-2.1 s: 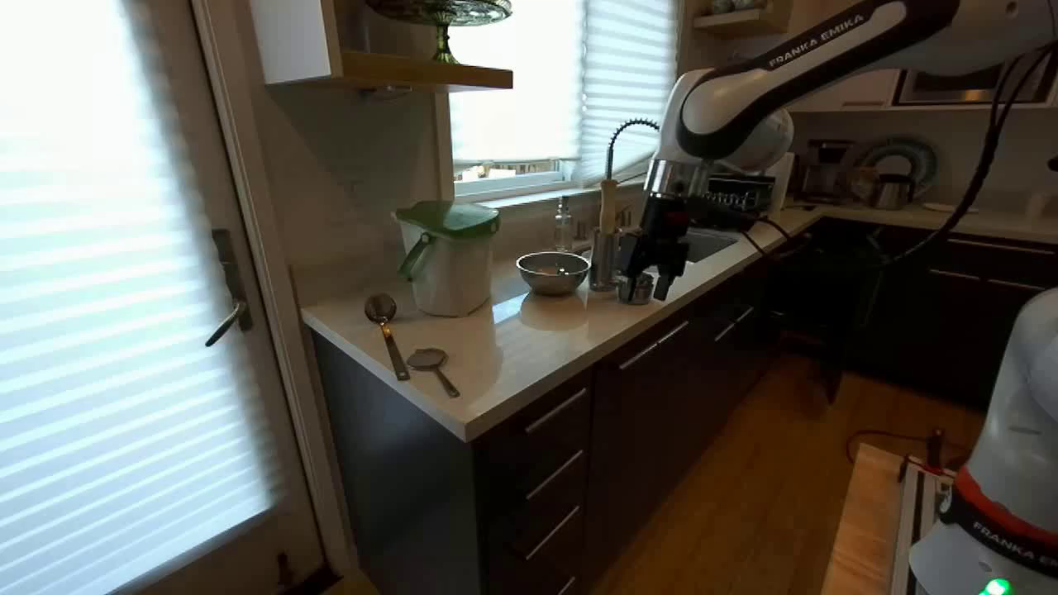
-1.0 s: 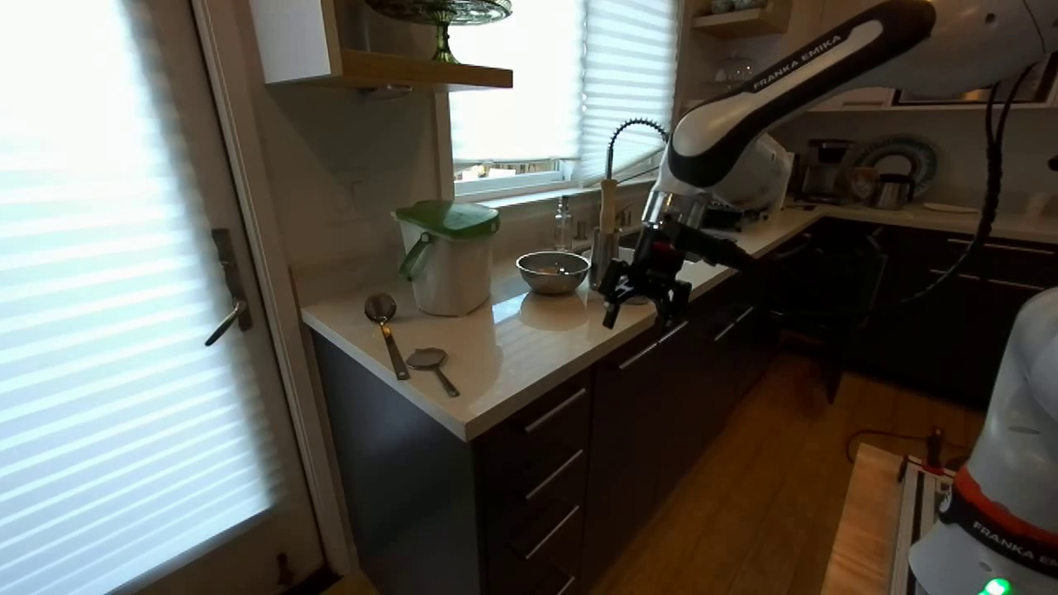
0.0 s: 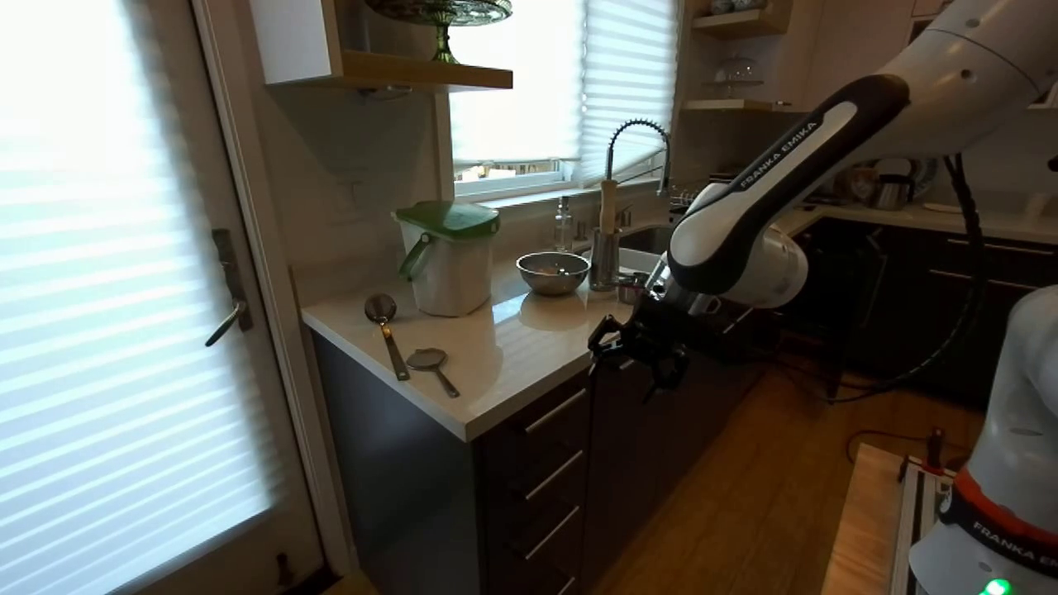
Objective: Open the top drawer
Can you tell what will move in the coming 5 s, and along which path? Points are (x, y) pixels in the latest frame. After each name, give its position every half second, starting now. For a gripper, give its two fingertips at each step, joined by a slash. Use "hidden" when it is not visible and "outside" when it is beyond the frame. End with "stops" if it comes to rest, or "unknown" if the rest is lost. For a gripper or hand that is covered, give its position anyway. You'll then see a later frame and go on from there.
gripper: (641, 400)/(593, 378) (623, 399)/(578, 372) (611, 409)/(572, 377) (610, 409)/(572, 379) (607, 407)/(570, 376) (609, 406)/(573, 373) (610, 404)/(576, 371) (613, 416)/(578, 382) (603, 428)/(570, 393) (600, 420)/(571, 384) (595, 435)/(565, 400)

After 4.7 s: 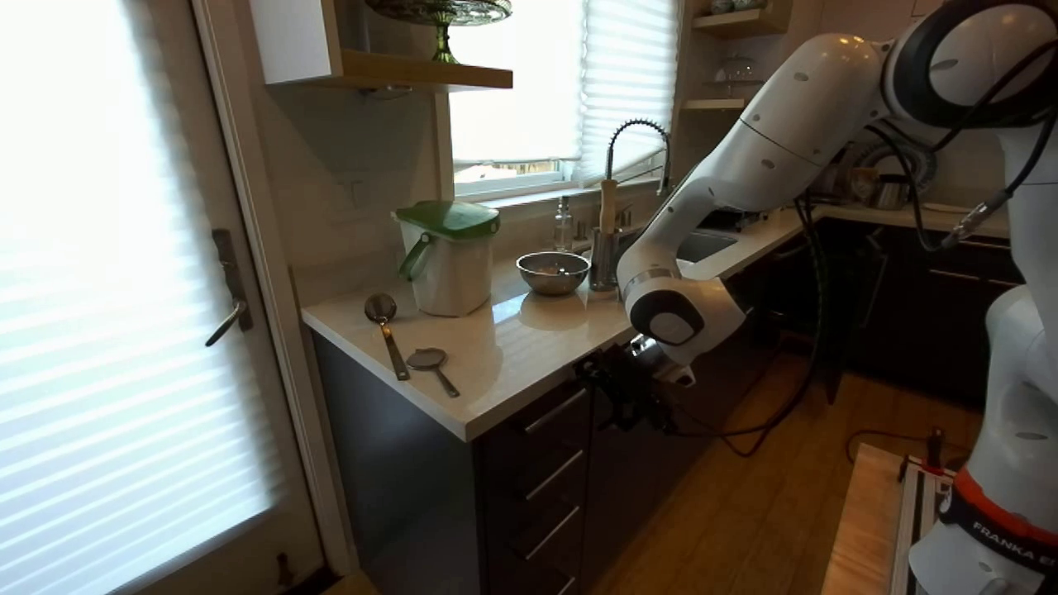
dark-fronted wooden drawer: (532, 421) (532, 421) (532, 421) (532, 421) (535, 424) (544, 433) (564, 448) (578, 457) stops
gripper: (598, 427)/(569, 392) (584, 428)/(562, 401) (577, 422)/(562, 402) (567, 410)/(562, 402) (570, 412)/(564, 405) (581, 420)/(575, 412) (630, 447)/(623, 439) (661, 472)/(646, 460) (683, 496)/(638, 473) (690, 486)/(639, 465) (697, 500)/(646, 468)

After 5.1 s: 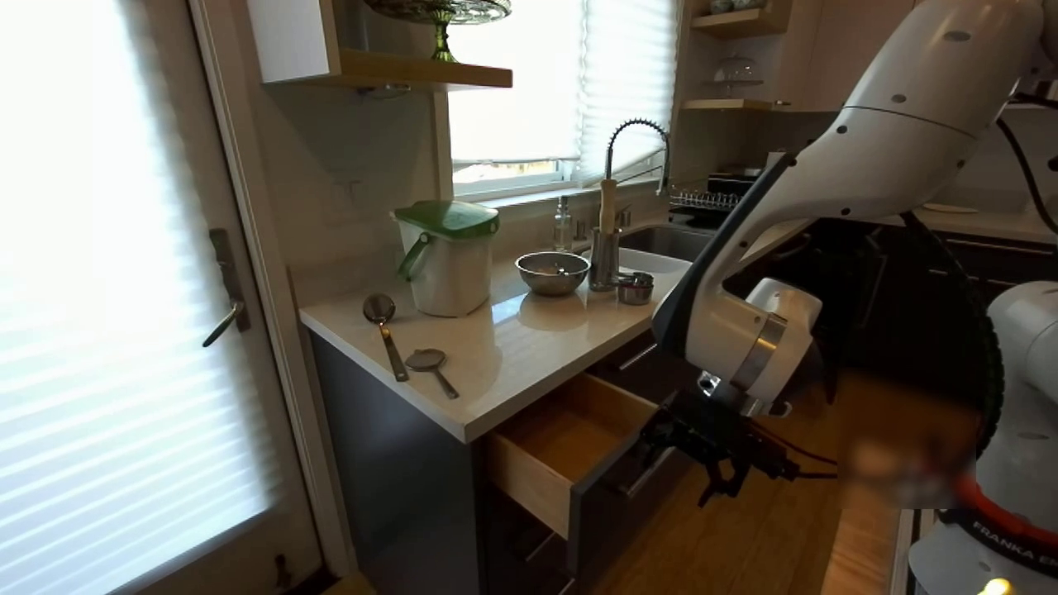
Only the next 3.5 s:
gripper: (698, 502)/(647, 468) (709, 516)/(662, 472) (741, 493)/(694, 447) (778, 431)/(722, 393) (788, 416)/(728, 386) (780, 393)/(720, 369) (717, 346)/(661, 333) (672, 330)/(621, 326)

